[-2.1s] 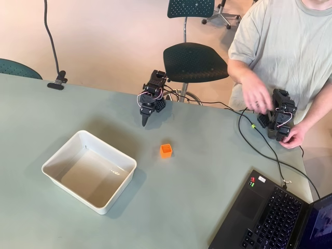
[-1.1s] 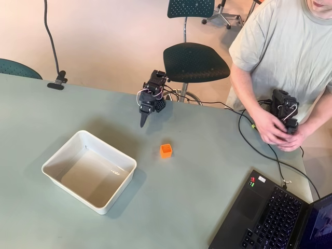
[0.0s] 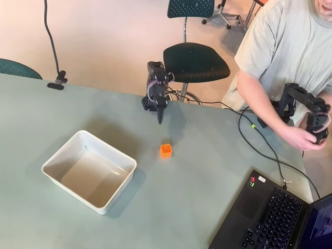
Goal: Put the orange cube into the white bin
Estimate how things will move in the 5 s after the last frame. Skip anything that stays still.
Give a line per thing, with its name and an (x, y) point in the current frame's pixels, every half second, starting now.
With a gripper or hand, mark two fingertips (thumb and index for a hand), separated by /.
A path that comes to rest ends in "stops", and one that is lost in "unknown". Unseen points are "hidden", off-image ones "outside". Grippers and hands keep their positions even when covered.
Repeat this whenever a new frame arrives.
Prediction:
black robot gripper: (160, 124)/(160, 122) (165, 136)/(165, 134) (171, 148)/(170, 145) (171, 155)/(170, 151) (170, 158)/(169, 152) (169, 160)/(168, 151) (166, 161)/(166, 151) (168, 160)/(167, 151) (167, 155)/(167, 150) (167, 155)/(167, 151) (164, 155)/(164, 151)
hand on the left: (316, 140)/(325, 144) (317, 150)/(326, 153) (319, 159)/(328, 162) (319, 165)/(328, 168) (315, 169)/(323, 172) (313, 172)/(321, 174) (314, 172)/(320, 174) (315, 171)/(321, 174) (313, 169)/(317, 171) (315, 168)/(320, 171) (323, 163)/(330, 167)
hand on the right: (301, 126)/(300, 133) (298, 131)/(297, 139) (295, 137)/(294, 144) (292, 141)/(291, 147) (289, 143)/(288, 149) (289, 145)/(286, 150) (289, 145)/(287, 150) (291, 145)/(289, 151) (292, 146)/(289, 151) (293, 146)/(292, 152) (304, 145)/(304, 152)

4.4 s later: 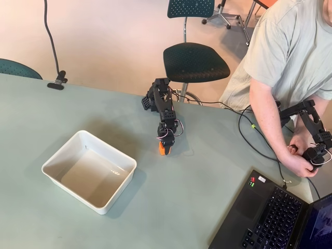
orange cube: (165, 148) (165, 150) (150, 143) (114, 145) (99, 155) (87, 173) (83, 187) stops
black robot gripper: (167, 155)/(167, 150) (167, 157)/(167, 152) (150, 149)/(151, 145) (111, 149)/(114, 145) (94, 155)/(101, 153) (91, 146)/(98, 149) (107, 123)/(114, 127) (123, 113)/(130, 112) (127, 120)/(133, 119) (132, 126)/(136, 125) (135, 128)/(138, 127)
hand on the left: (313, 169)/(317, 171) (323, 166)/(329, 169) (322, 153)/(331, 161) (293, 159)/(308, 171) (280, 163)/(294, 178) (292, 150)/(303, 163) (307, 123)/(316, 133) (298, 112)/(310, 123) (290, 122)/(300, 132) (281, 132)/(291, 141) (277, 136)/(287, 145)
hand on the right: (292, 146)/(289, 151) (300, 145)/(301, 152) (319, 144)/(316, 151) (293, 162)/(284, 170) (277, 171)/(263, 178) (288, 157)/(274, 165) (304, 130)/(293, 138) (298, 121)/(289, 127) (292, 128)/(284, 134) (286, 136)/(279, 141) (282, 138)/(277, 143)

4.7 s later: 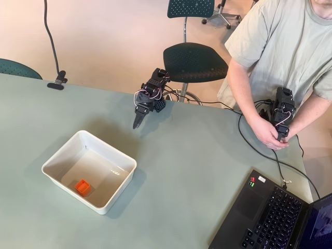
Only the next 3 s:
black robot gripper: (133, 129)/(137, 128) (136, 128)/(138, 127) (138, 127)/(140, 126) stops
hand on the left: (278, 136)/(287, 145) (277, 135)/(286, 144) (276, 135)/(286, 144) (272, 132)/(281, 141) (255, 117)/(262, 125) (238, 103)/(242, 110) (228, 95)/(230, 101)
hand on the right: (283, 139)/(278, 143) (282, 138)/(276, 143) (281, 138)/(275, 143) (283, 138)/(278, 143) (298, 140)/(298, 145) (314, 142)/(317, 148) (323, 143)/(328, 149)

